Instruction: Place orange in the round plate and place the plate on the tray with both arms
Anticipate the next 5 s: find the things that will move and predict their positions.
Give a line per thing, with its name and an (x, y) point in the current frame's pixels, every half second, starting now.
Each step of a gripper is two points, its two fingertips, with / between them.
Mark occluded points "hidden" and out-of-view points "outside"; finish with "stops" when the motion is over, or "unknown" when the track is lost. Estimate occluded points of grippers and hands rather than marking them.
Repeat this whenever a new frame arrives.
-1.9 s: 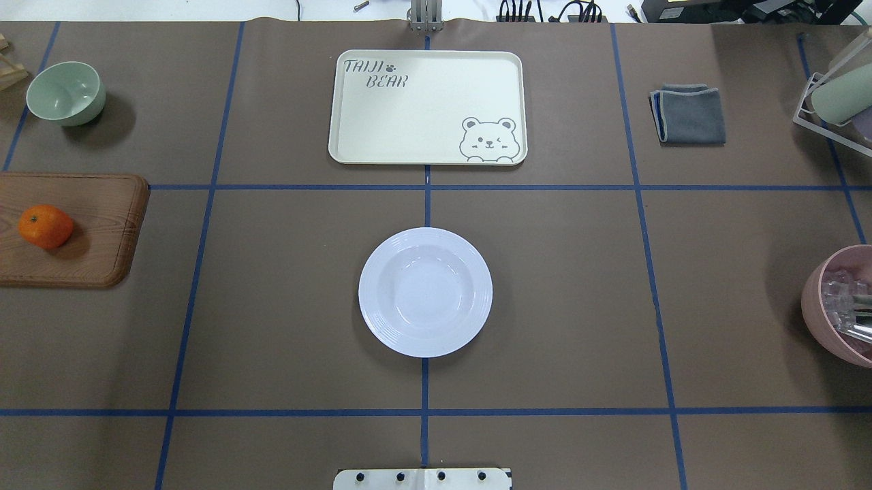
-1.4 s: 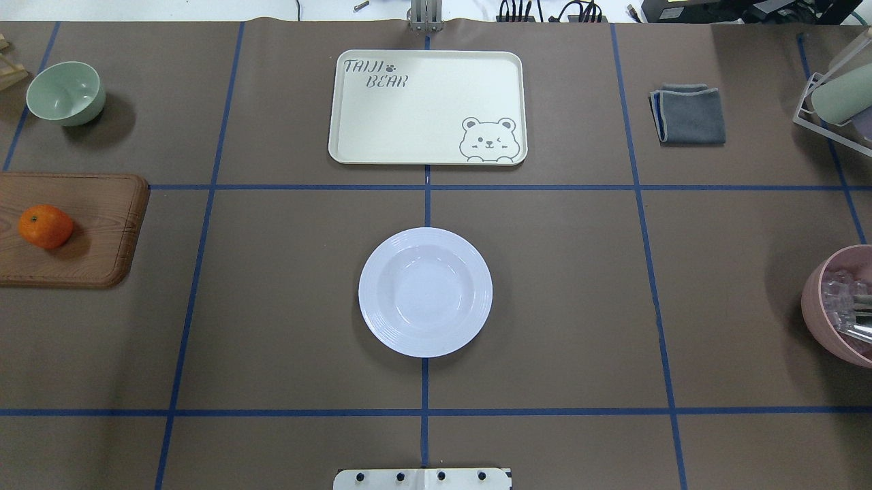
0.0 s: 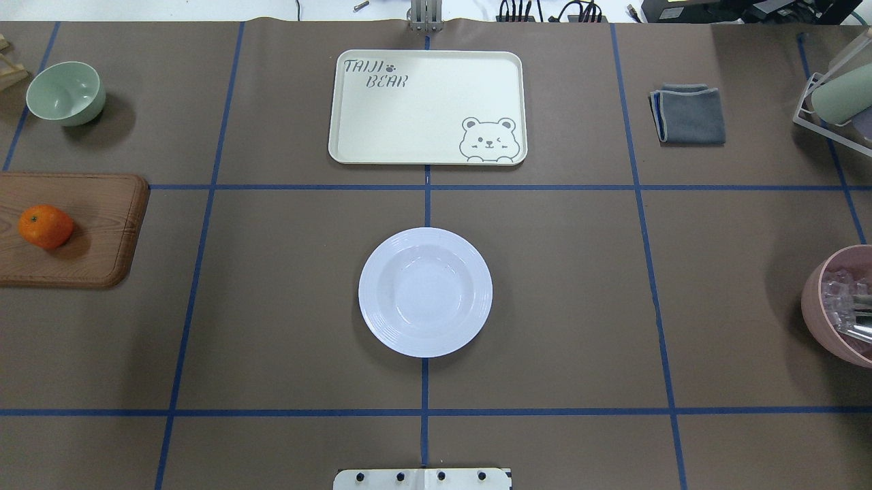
orange: (45, 226) (45, 226) (45, 226) (45, 226) (46, 226) (49, 226) (67, 215) (129, 183) (214, 168) (337, 213) (406, 260)
robot's left gripper: outside outside outside/(16, 170) outside/(37, 209) (23, 222)/(68, 230) (35, 228)/(76, 236) (51, 222)/(83, 229) (92, 180)/(127, 186) (197, 169)/(235, 170) (323, 219)/(363, 216) (391, 273)/(429, 270)
robot's right gripper: outside outside outside (842, 190)/outside (843, 191)/outside (844, 192)/outside (844, 192)/outside (823, 190)/outside (749, 194)/(792, 186) (683, 200)/(724, 211) (608, 205)/(649, 222)

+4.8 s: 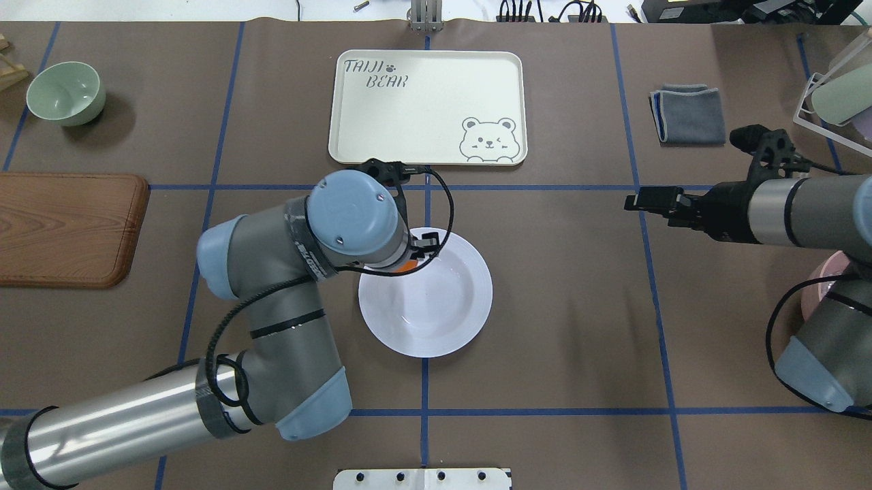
orange: (402, 255) (412, 270) (422, 285) (426, 293) stops
robot's left gripper: (375, 257)/(415, 254) (399, 289)/(437, 287) (402, 290)/(454, 288) (333, 225)/(387, 230) (168, 133)/(222, 146) outside/(46, 133) outside outside stops
robot's right gripper: (631, 203)/(672, 218) (586, 208)/(627, 226) (565, 221)/(605, 241) (533, 247)/(571, 271) (492, 274)/(526, 303) (480, 287)/(513, 317) (479, 291)/(511, 321) (466, 301)/(497, 333) (452, 312)/(484, 342) (453, 310)/(483, 337) (453, 306)/(479, 330)

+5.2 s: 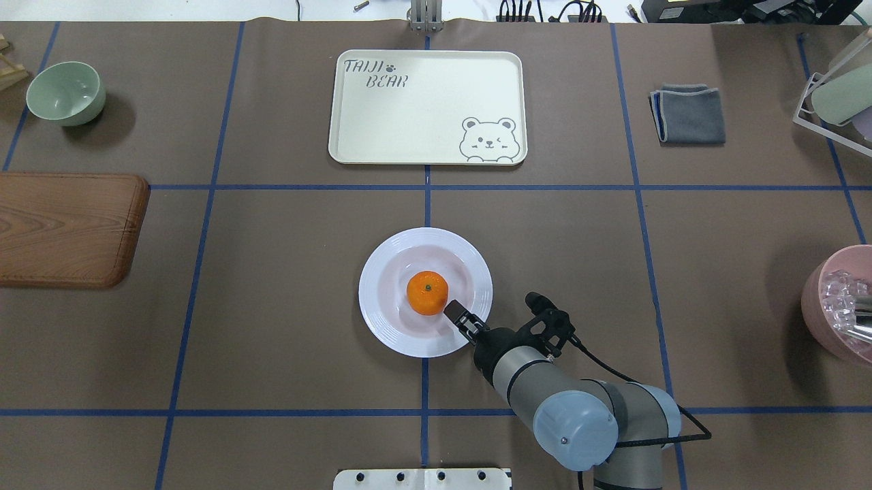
orange: (426, 293) (416, 287) (411, 284) (405, 269) (400, 221) (404, 164) (409, 115) (414, 87) (416, 92) (419, 96) (421, 99)
white round plate: (425, 291) (415, 287) (411, 284) (405, 269) (401, 222) (404, 165) (410, 117) (415, 90) (417, 95) stops
robot's right gripper: (451, 306)/(476, 329) (452, 312)/(459, 318) (446, 306)/(452, 312) (439, 291)/(442, 294) (436, 251)/(438, 254) (441, 189)/(442, 193) (441, 127)/(442, 131) (426, 118)/(427, 122) (431, 124)/(432, 128) (438, 121)/(447, 142) (451, 129)/(482, 164)

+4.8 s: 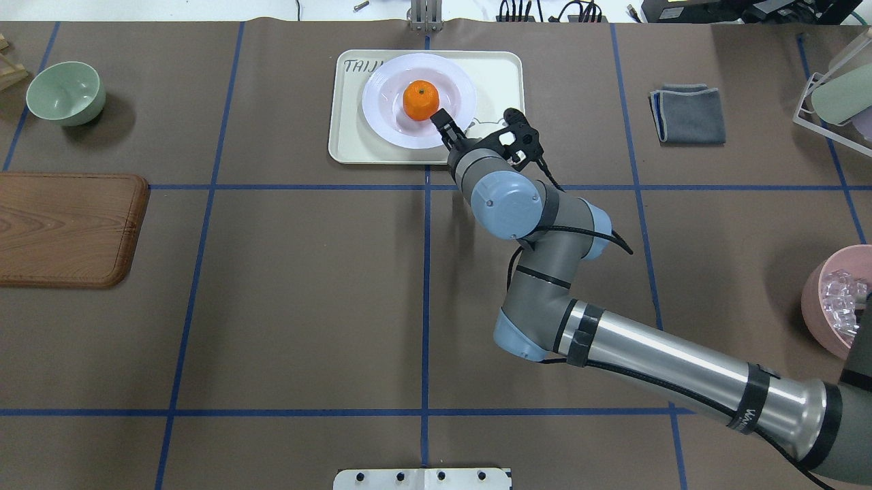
robot's right gripper: (444, 125)/(467, 159) (487, 129)/(526, 155) (610, 123)/(661, 129) (792, 135)/(849, 122) outside outside outside outside stops

